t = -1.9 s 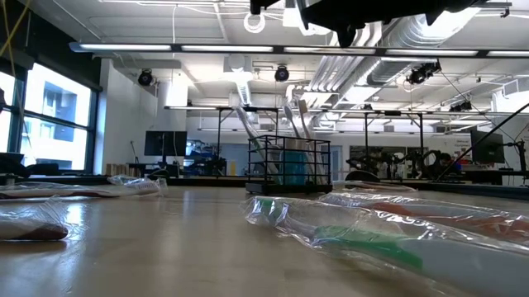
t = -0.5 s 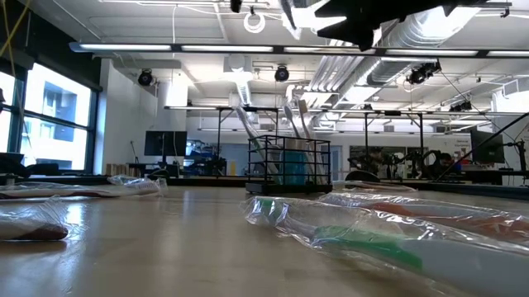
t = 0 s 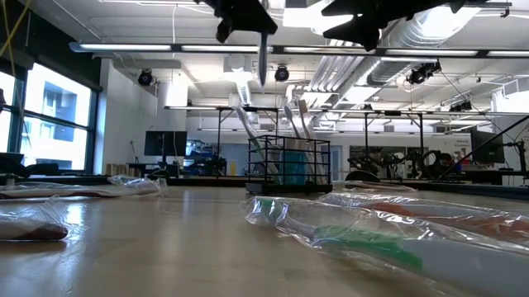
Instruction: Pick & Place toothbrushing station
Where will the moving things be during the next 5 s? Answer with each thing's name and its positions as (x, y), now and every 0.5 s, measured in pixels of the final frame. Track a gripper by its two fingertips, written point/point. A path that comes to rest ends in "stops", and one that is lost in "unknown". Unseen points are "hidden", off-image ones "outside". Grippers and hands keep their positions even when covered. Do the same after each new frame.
wrapped blue toothbrush: (264, 35) (267, 62) (265, 80) (266, 103) (262, 122) (261, 127) (263, 133) (264, 134) (265, 135) (269, 137) (277, 136)
robot's left gripper: (274, 29)/(275, 28) (277, 53)/(278, 53) (273, 69)/(274, 69) (276, 91)/(277, 90) (274, 105)/(274, 104) (270, 110)/(271, 109) (272, 119)/(273, 118) (273, 118)/(275, 117) (273, 118)/(275, 117) (271, 120)/(277, 115) (278, 99)/(284, 93)
robot's right gripper: (322, 15)/(323, 34) outside/(322, 24) (332, 1)/(325, 31) (331, 4)/(325, 33) (331, 6)/(325, 34) (330, 7)/(325, 35) (330, 8)/(325, 36) (330, 9)/(325, 36) stops

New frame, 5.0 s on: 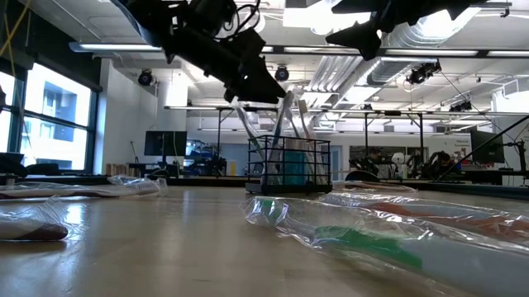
wrapped orange toothbrush: (374, 186) (374, 186) (374, 186) (374, 186) (374, 186) (374, 186) (374, 186) (374, 187) (379, 167) (342, 85) (311, 31)
robot's left gripper: (278, 99)/(284, 93) (255, 70)/(262, 66) (224, 64)/(229, 57) (213, 54)/(214, 36) (212, 54)/(214, 36) (213, 54)/(213, 37) (207, 60)/(206, 45) (208, 60)/(207, 45) (214, 56)/(213, 41) (214, 56)/(214, 40) (213, 62)/(214, 44)
robot's right gripper: (332, 13)/(326, 39) (332, 13)/(327, 40) (349, 8)/(340, 39) (397, 95)/(400, 104) (392, 152)/(404, 155) (364, 164)/(376, 163) (362, 184)/(374, 182) (373, 192)/(381, 192) (379, 176)/(380, 176) (337, 85)/(338, 85) (309, 34)/(309, 35)

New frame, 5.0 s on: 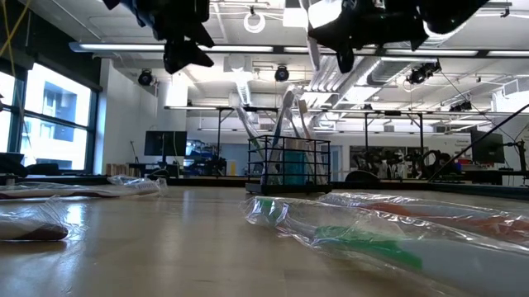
wrapped orange toothbrush: (311, 31) (329, 8) (326, 2) (318, 10) (312, 17) (312, 22) (284, 26) (248, 32) (248, 51) (257, 74) (261, 93)
robot's left gripper: (213, 62)/(214, 44) (229, 45)/(229, 27) outside (298, 0)/outside (310, 10)/outside (313, 4)/(314, 2) (295, 8)/(296, 7) (250, 12)/(250, 12) (257, 42)/(258, 42) (261, 56)/(261, 55) (264, 75)/(264, 74)
robot's right gripper: (309, 34)/(309, 35) (326, 9)/(325, 10) outside (310, 13)/(310, 15) (309, 14)/(308, 15) (310, 17)/(308, 23) outside/(316, 22) outside/(321, 16) (331, 1)/(318, 27) (328, 5)/(317, 29) (328, 5)/(317, 29)

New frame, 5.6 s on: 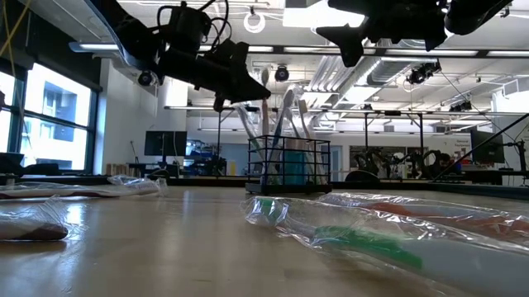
wrapped orange toothbrush: (265, 115) (265, 124) (262, 135) (264, 134) (263, 135) stops
robot's left gripper: (269, 93)/(270, 93) (272, 105)/(272, 104) (262, 121)/(264, 119) (265, 116)/(266, 114) (264, 119)/(265, 117) (264, 120)/(265, 118) (262, 122)/(266, 116) (264, 119)/(268, 114) (264, 101)/(268, 97) (257, 68)/(261, 64) (234, 27)/(236, 13)

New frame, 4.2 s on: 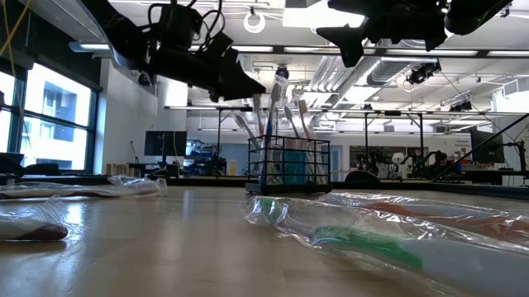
wrapped purple toothbrush: (76, 191) (76, 191) (76, 191) (76, 191) (76, 191) (76, 191) (75, 191) (80, 192) (94, 188) (111, 180) (120, 171)
robot's left gripper: (262, 92)/(266, 88) (247, 37)/(250, 29) (235, 21)/(236, 5) (209, 11)/outside (125, 75)/(122, 64) (115, 137)/(112, 137) (103, 181)/(101, 181) (105, 197)/(106, 196) (108, 193)/(108, 193) (136, 164)/(136, 164) (143, 151)/(143, 151)
robot's right gripper: (328, 6)/(317, 30) (328, 5)/(317, 30) outside/(319, 27) outside/(333, 6) outside outside/(341, 7) outside/(343, 15) outside/(344, 15) outside/(344, 16) outside/(339, 21) outside/(338, 20)

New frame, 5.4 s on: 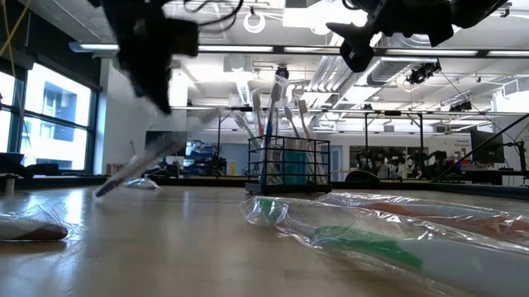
wrapped purple toothbrush: (155, 154) (197, 193) (197, 193) (197, 193) (197, 193) (197, 193) (197, 193) (183, 192) (160, 190) (225, 78) hidden
robot's left gripper: (168, 114)/(168, 114) (208, 48)/(208, 48) (204, 66)/(204, 62) (188, 115)/(183, 106) (190, 138)/(189, 130) (195, 170)/(190, 164) (189, 195)/(181, 192) (178, 208)/(176, 207) (156, 191)/(156, 191) (217, 86)/(217, 85) outside
robot's right gripper: outside/(327, 23) outside/(318, 29) outside/(319, 30) (334, 12)/(323, 43) (336, 13)/(326, 45) (336, 13)/(326, 45) (337, 15)/(327, 47) (334, 19)/(325, 50) (335, 18)/(325, 49) outside/(329, 31) outside

